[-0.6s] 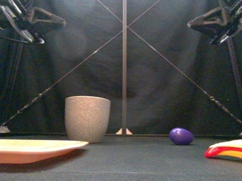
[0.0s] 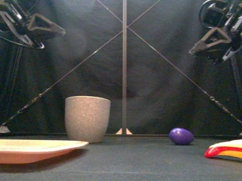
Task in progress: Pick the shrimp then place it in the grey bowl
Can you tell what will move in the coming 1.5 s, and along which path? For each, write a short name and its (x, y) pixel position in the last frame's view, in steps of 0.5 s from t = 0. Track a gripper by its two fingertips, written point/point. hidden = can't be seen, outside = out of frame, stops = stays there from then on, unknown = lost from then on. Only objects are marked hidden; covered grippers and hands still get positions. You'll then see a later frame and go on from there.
right gripper: (189, 52)/(192, 54) outside outside (236, 93)/(241, 94)

